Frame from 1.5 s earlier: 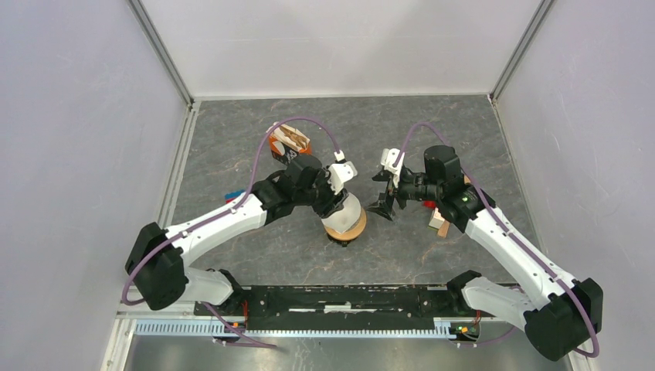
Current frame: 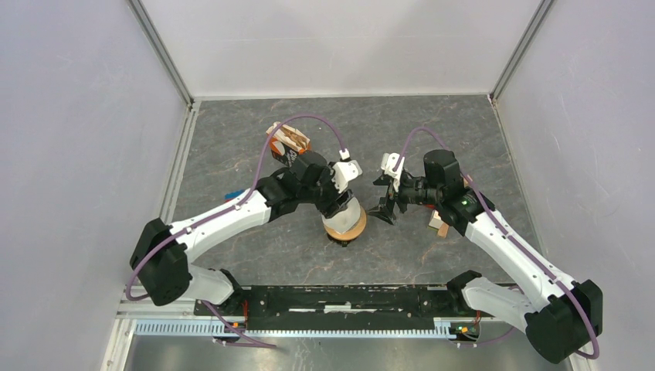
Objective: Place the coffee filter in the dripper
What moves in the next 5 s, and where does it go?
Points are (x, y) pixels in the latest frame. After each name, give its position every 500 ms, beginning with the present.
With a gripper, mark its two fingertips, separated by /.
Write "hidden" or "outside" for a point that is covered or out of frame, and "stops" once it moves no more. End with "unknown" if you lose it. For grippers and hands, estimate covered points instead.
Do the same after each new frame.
robot's left gripper: (338, 191)/(346, 207) (335, 191)/(345, 210) (331, 178)/(342, 200) (314, 176)/(326, 197) (311, 183)/(323, 204) (309, 179)/(322, 200) (287, 152)/(308, 170) (284, 138)/(310, 148) (313, 185)/(326, 203) (316, 192)/(328, 210) (315, 197)/(327, 216)
robot's right gripper: (366, 211)/(373, 183) (365, 210)/(371, 182) (361, 203)/(367, 176) (355, 207)/(360, 181) (355, 206)/(361, 180) (356, 207)/(362, 181) (357, 181)/(368, 152) (383, 156)/(405, 133) (368, 198)/(377, 168) (357, 213)/(362, 184) (357, 213)/(363, 185)

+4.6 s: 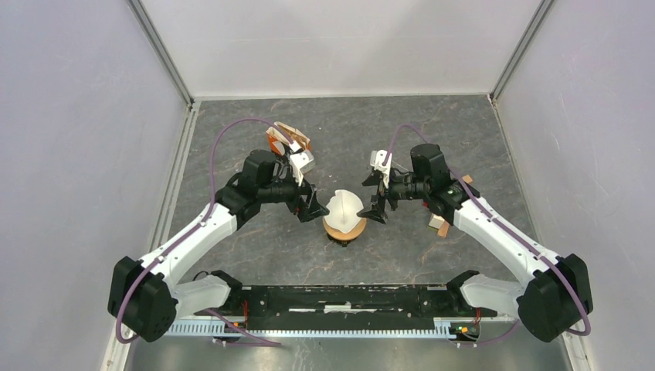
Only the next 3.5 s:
robot's left gripper: (316, 192)/(328, 210) (315, 197)/(327, 215) (314, 197)/(326, 216) (315, 188)/(328, 208) (293, 135)/(317, 150) (262, 114)/(292, 121) (252, 115)/(282, 120) (256, 118)/(286, 124)
robot's right gripper: (357, 213)/(362, 185) (357, 213)/(363, 185) (358, 214)/(363, 187) (356, 204)/(361, 174) (382, 147)/(405, 123) (404, 124)/(436, 105) stops

